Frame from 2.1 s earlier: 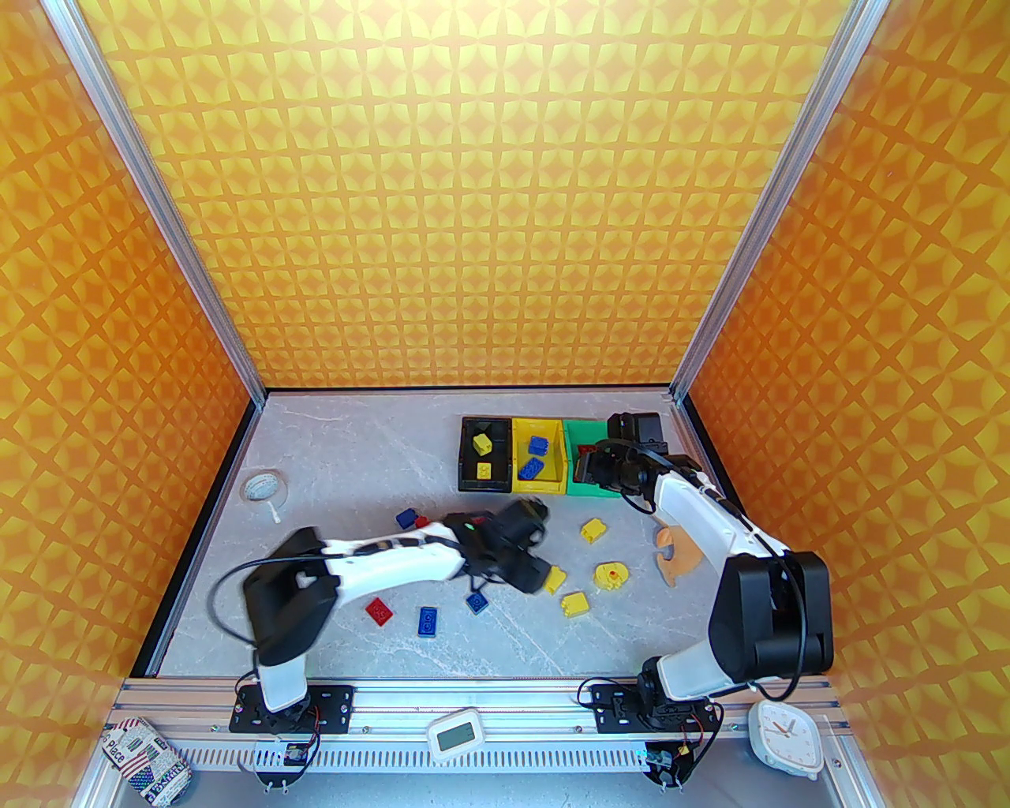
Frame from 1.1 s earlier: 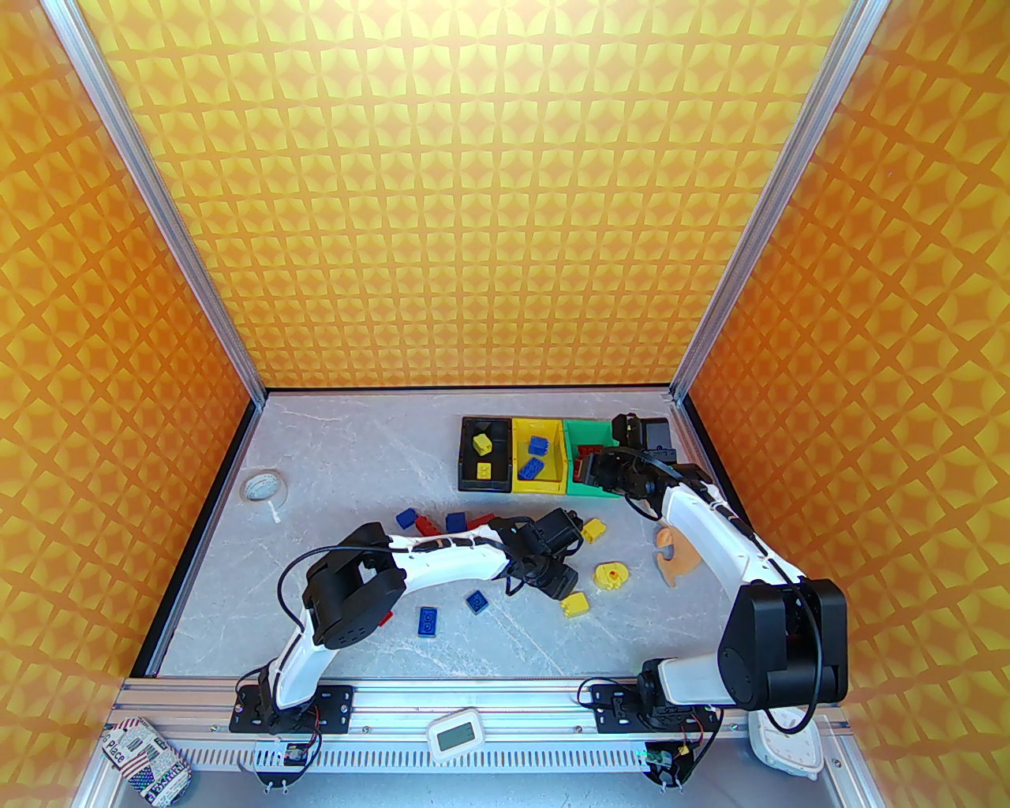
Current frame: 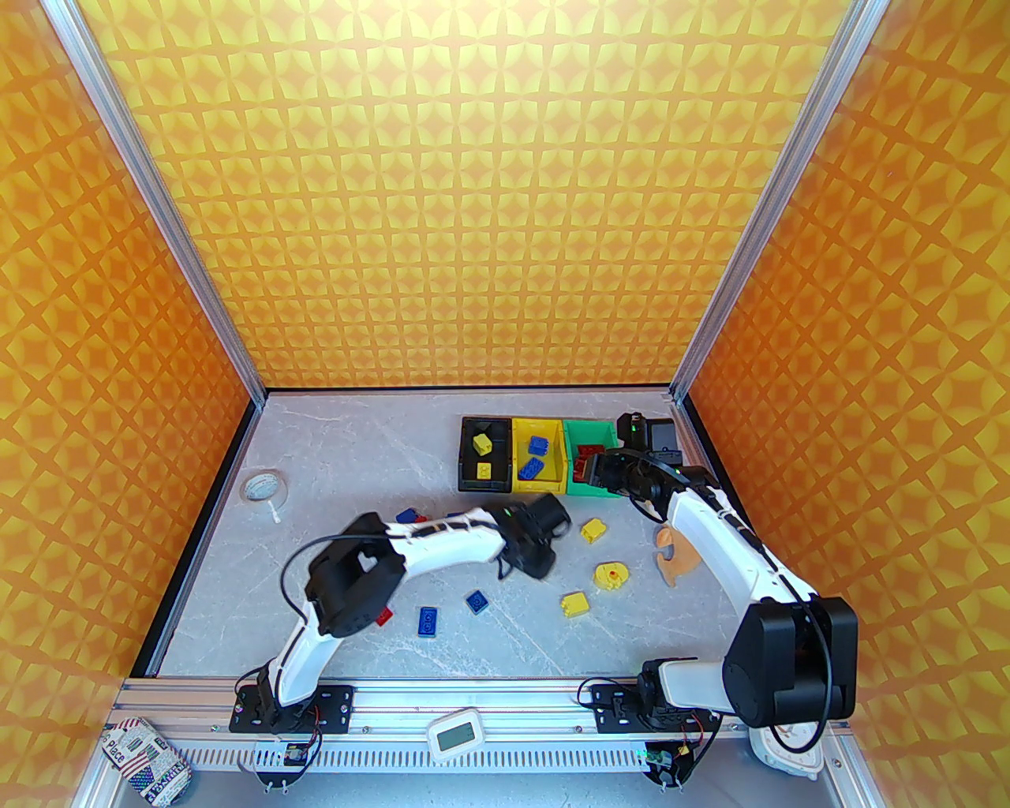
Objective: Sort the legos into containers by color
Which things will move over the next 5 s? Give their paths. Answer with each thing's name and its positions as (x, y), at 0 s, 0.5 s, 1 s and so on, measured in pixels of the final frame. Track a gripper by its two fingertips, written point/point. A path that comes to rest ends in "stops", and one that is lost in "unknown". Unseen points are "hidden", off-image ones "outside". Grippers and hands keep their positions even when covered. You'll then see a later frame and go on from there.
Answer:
left gripper: (541, 571)/(551, 559) (506, 490)/(512, 476) (491, 464)/(494, 448) (473, 476)/(475, 454) (455, 488)/(457, 461) (393, 497)/(393, 467) (377, 507)/(376, 475) stops
right gripper: (587, 484)/(590, 456) (578, 498)/(581, 470) (555, 515)/(557, 487) (530, 524)/(530, 496) (505, 533)/(503, 505) (464, 551)/(458, 524) (425, 548)/(415, 524) (420, 540)/(410, 518) (421, 537)/(415, 520) (424, 527)/(419, 514) (454, 500)/(449, 487)

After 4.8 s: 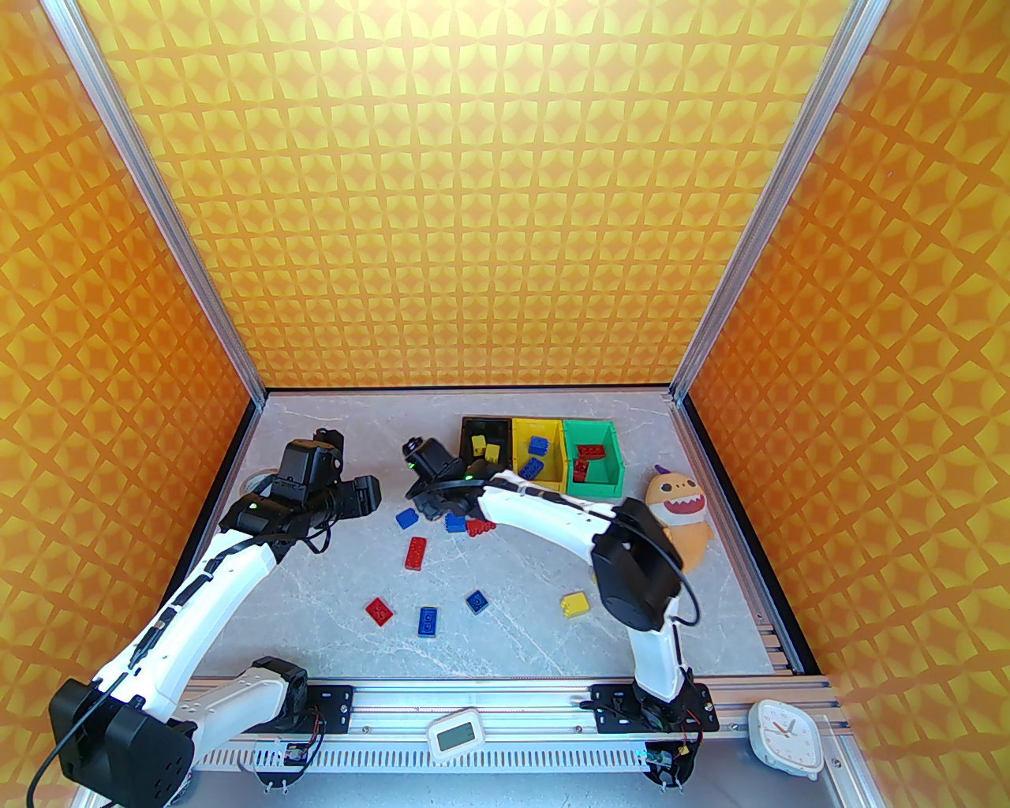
left gripper: (377, 510)/(376, 478) (388, 507)/(386, 476) (391, 506)/(389, 474) (392, 505)/(391, 474) (398, 507)/(396, 476) (404, 513)/(404, 482) (411, 527)/(411, 498) (417, 534)/(419, 508) (417, 531)/(423, 507) stops
right gripper: (428, 514)/(421, 502) (495, 479)/(491, 465) (538, 460)/(536, 446) (575, 446)/(575, 431) (578, 437)/(580, 411) (572, 443)/(573, 416) (541, 468)/(540, 438) (538, 488)/(537, 459) (543, 494)/(543, 464) stops

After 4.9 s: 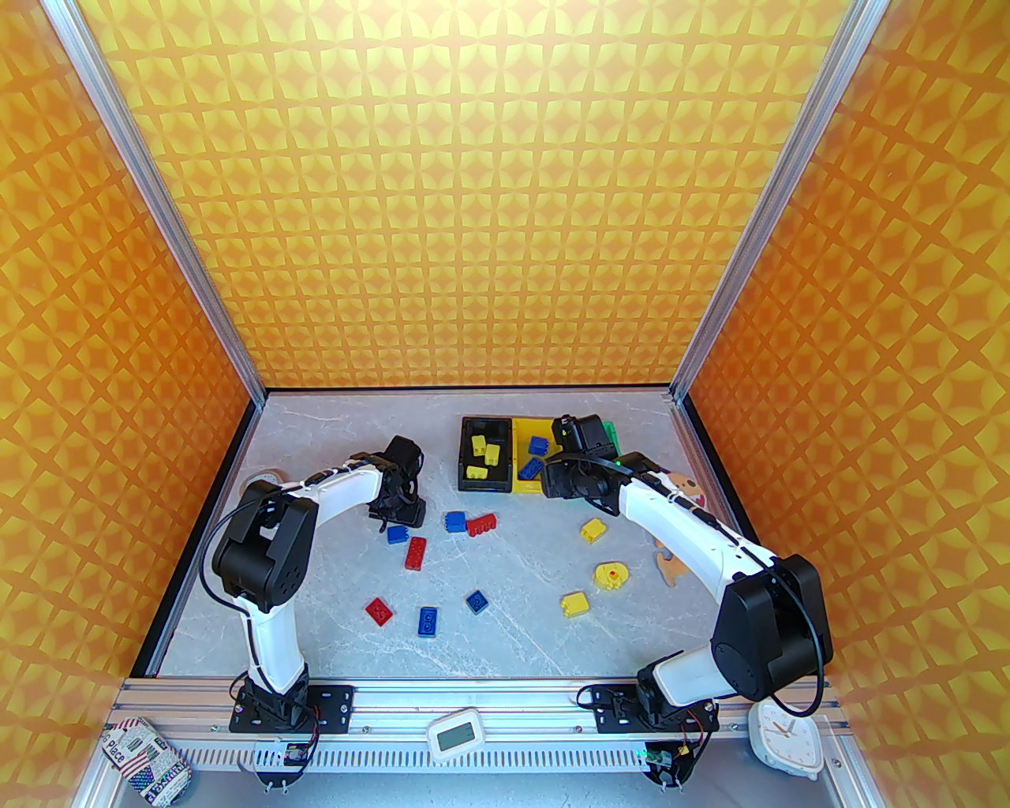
small blue lego brick: (396, 533) (396, 533) (396, 533) hidden hidden hidden hidden hidden (532, 454) stops
left gripper: (412, 526)/(418, 507) (406, 540)/(410, 514) (406, 540)/(410, 516) (402, 537)/(405, 520) (412, 511)/(415, 495) (446, 479)/(449, 463) (504, 457)/(507, 442) (532, 455)/(535, 437) (527, 457)/(532, 431) (477, 481)/(480, 452) (408, 512)/(410, 484)
right gripper: (544, 496)/(544, 466) (546, 497)/(544, 467) (547, 498)/(546, 468) (548, 499)/(546, 469) (548, 500)/(547, 471) (552, 505)/(550, 475) (559, 513)/(557, 483) (563, 518)/(561, 488) (562, 520)/(561, 489) (531, 532)/(528, 501) (479, 549)/(474, 520)

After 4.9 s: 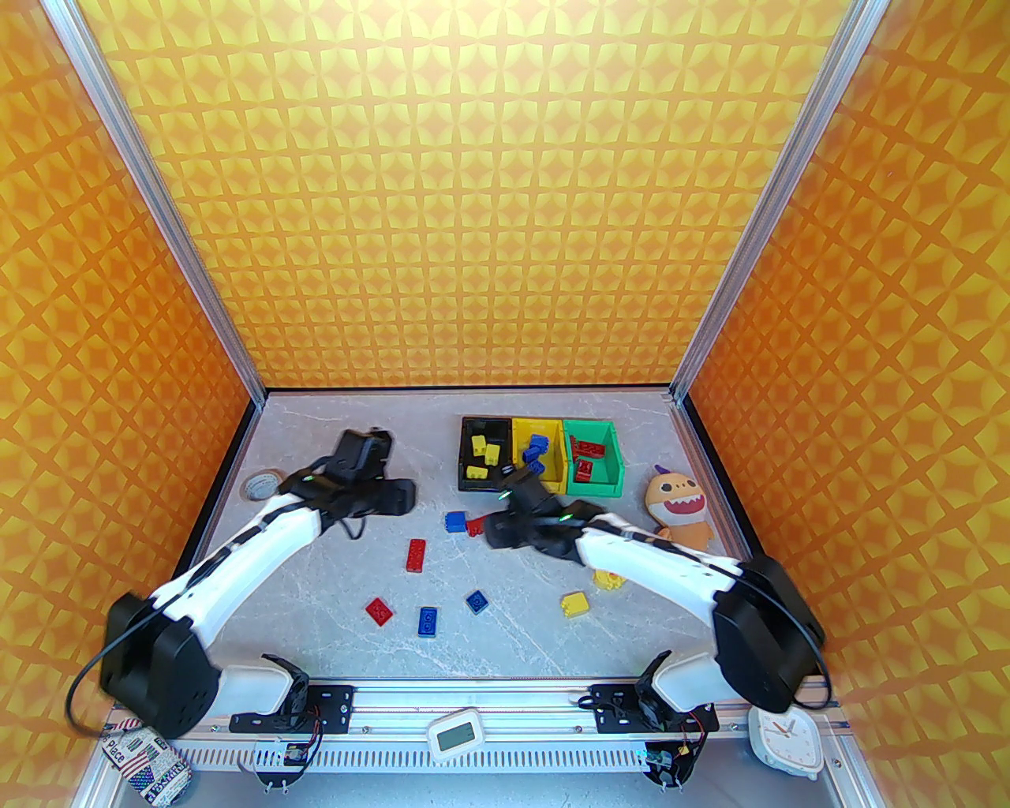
long red lego brick: (415, 555) (415, 555) (415, 555) (413, 558) (412, 560) hidden hidden hidden hidden hidden (592, 462)
left gripper: (412, 511)/(413, 483) (395, 517)/(395, 487) (385, 521)/(385, 491) (383, 522)/(383, 492) (380, 522)/(380, 492) (377, 526)/(377, 496) (378, 519)/(377, 489) (387, 515)/(385, 485) (398, 516)/(397, 486) (409, 518)/(409, 488) (421, 518)/(421, 488)
right gripper: (491, 546)/(486, 518) (432, 561)/(426, 532) (401, 571)/(395, 543) (398, 573)/(391, 546) (396, 574)/(388, 549) (401, 571)/(395, 555) (407, 569)/(400, 554) (451, 534)/(446, 518) (518, 492)/(515, 476) (560, 468)/(559, 449) (576, 459)/(576, 433)

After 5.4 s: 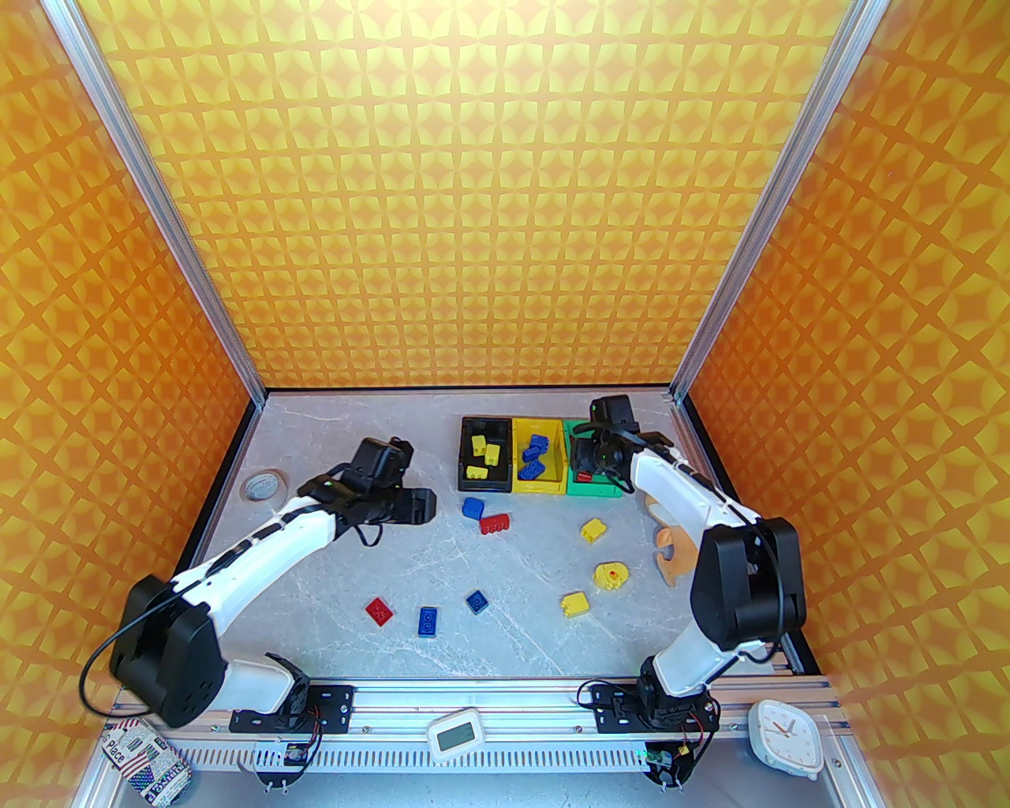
long blue lego brick: (428, 622) (428, 622) (428, 622) hidden hidden hidden hidden hidden (541, 458) (549, 470) (549, 470)
left gripper: (432, 521)/(434, 491) (452, 584)/(455, 553) (446, 621)/(449, 590) (442, 636)/(445, 607) (439, 634)/(442, 611) (455, 594)/(458, 575) (483, 541)/(487, 521) (513, 494)/(517, 470) (543, 447)/(548, 420) (538, 440)/(543, 412) (497, 488)/(502, 461)
right gripper: (574, 470)/(574, 442) (571, 491)/(572, 462) (567, 497)/(568, 468) (565, 498)/(567, 469) (565, 499)/(567, 470) (566, 505)/(567, 476) (568, 511)/(569, 483) (569, 516)/(571, 488) (571, 521)/(573, 492) (573, 524)/(573, 496) (570, 532)/(571, 505)

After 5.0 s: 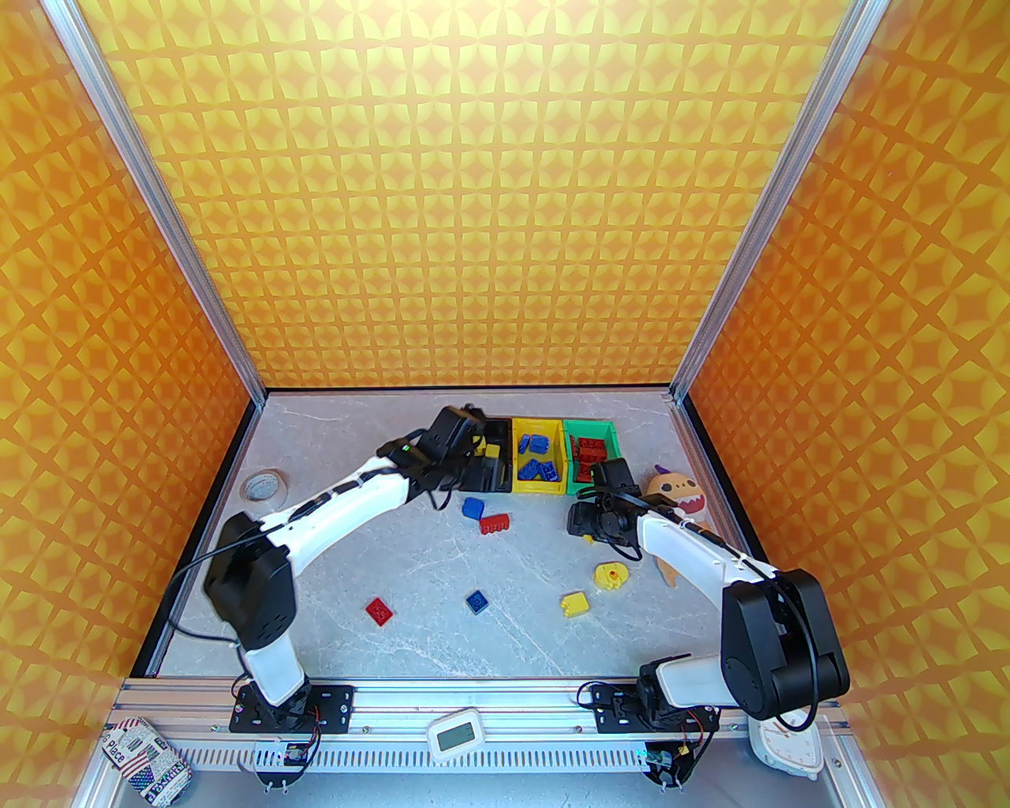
yellow lego brick: (593, 530) (591, 529) (589, 527) hidden hidden hidden (491, 466) stops
left gripper: (497, 488)/(502, 461) (491, 495)/(496, 466) (484, 502)/(489, 472) (481, 502)/(486, 470) (480, 505)/(484, 473) (472, 509)/(477, 476) (464, 515)/(469, 482) (431, 513)/(432, 482) (382, 507)/(377, 477) (369, 510)/(363, 481) (368, 513)/(361, 484)
right gripper: (570, 532)/(571, 505) (569, 531)/(570, 506) (568, 530)/(570, 507) (570, 527)/(571, 510) (546, 496)/(546, 478) (509, 455)/(509, 438) (489, 450)/(487, 428) (470, 506)/(462, 480) (442, 592)/(426, 568) (390, 645)/(372, 623) (380, 645)/(363, 623)

